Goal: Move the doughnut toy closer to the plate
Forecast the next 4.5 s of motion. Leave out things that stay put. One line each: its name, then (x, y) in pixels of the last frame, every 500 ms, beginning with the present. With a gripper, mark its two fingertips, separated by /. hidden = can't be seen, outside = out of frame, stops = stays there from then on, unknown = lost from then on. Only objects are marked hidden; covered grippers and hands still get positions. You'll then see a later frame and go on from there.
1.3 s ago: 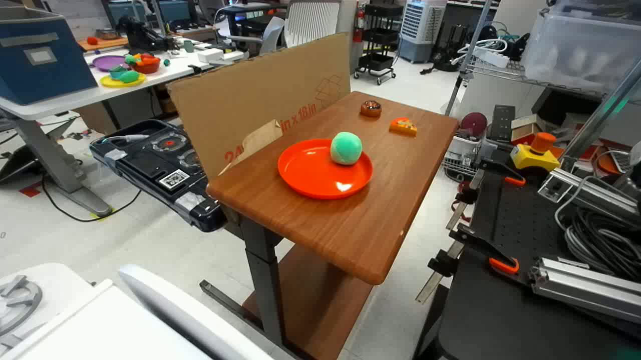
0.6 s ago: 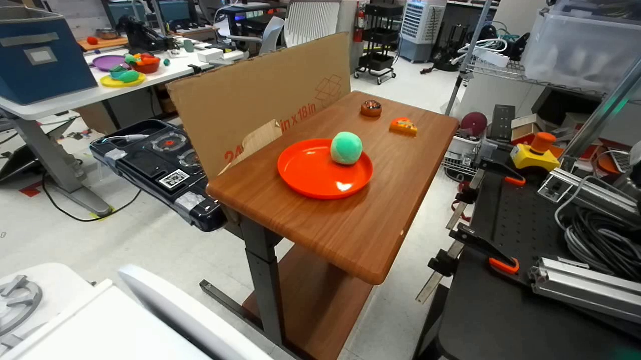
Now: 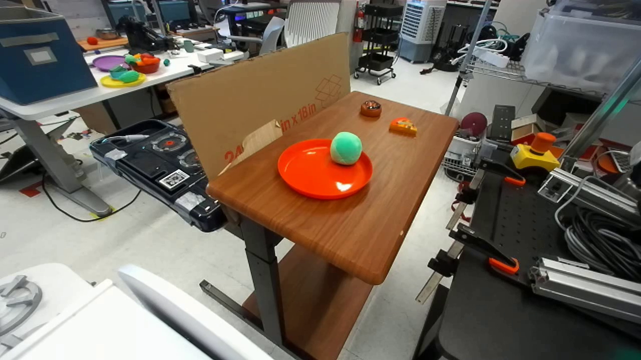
brown doughnut toy: (371, 108) (371, 108) (371, 108) (371, 108) (371, 108) (371, 108) (371, 108) (361, 94) (351, 109) (342, 125)
gripper: outside outside (423, 10)/(399, 8) (401, 59)/(378, 63) (389, 80)/(367, 87) (384, 97)/(362, 106) (382, 106)/(364, 114) (372, 95)/(358, 102) (346, 94)/(333, 105) (350, 121)/(339, 134)

